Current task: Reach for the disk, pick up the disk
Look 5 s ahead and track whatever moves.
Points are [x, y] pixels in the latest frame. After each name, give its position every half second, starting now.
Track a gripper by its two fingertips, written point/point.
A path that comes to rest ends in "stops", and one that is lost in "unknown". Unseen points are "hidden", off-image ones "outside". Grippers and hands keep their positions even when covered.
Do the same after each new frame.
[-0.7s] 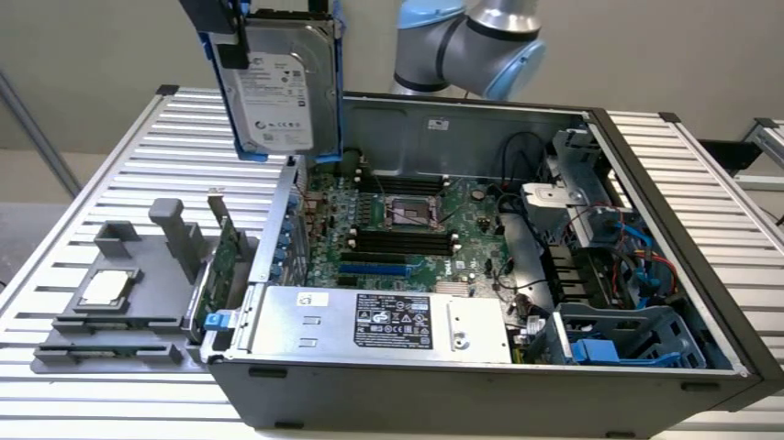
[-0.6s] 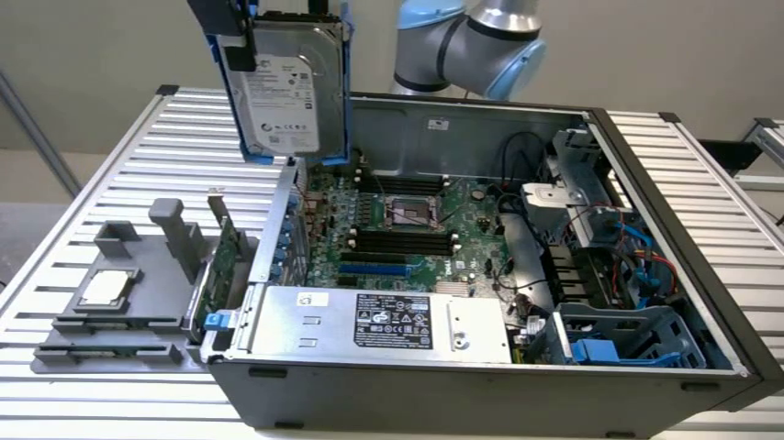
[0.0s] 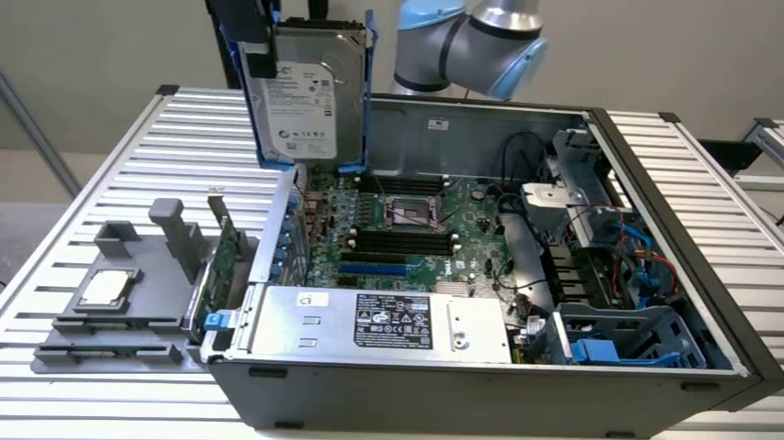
hard drive in blue caddy: [309, 98] [326, 103] [343, 109] [363, 115] [382, 120] [402, 126] [422, 131] [444, 137] [466, 144] [489, 151] [511, 157]
gripper: [267, 56]/[263, 72] [286, 62]/[283, 78] [305, 67]/[302, 83] [324, 72]/[322, 89] [344, 77]/[343, 95] [364, 83]/[364, 101] [384, 88]/[385, 106] [405, 94]/[408, 113] [427, 101]/[430, 120] [449, 108]/[453, 128] [472, 115]/[477, 135]

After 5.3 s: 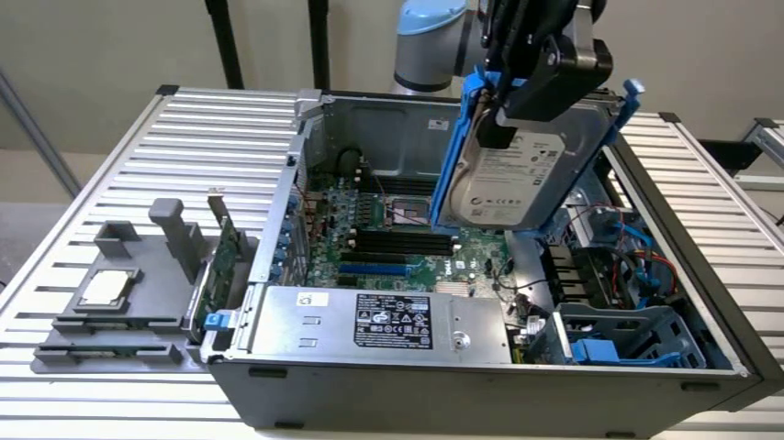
hard drive in blue caddy: [524, 161] [548, 169] [573, 178] [597, 186] [623, 194] [653, 202] [679, 210] [700, 218] [707, 226] [710, 233] [713, 240]
gripper: [486, 119]/[492, 140] [514, 129]/[522, 151] [538, 137]/[547, 160] [564, 146]/[575, 170] [592, 155]/[604, 180] [625, 164]/[639, 190] [659, 166]/[675, 192] [684, 170]/[702, 198] [697, 186]/[716, 216] [695, 195]/[713, 224] [697, 199]/[716, 228]

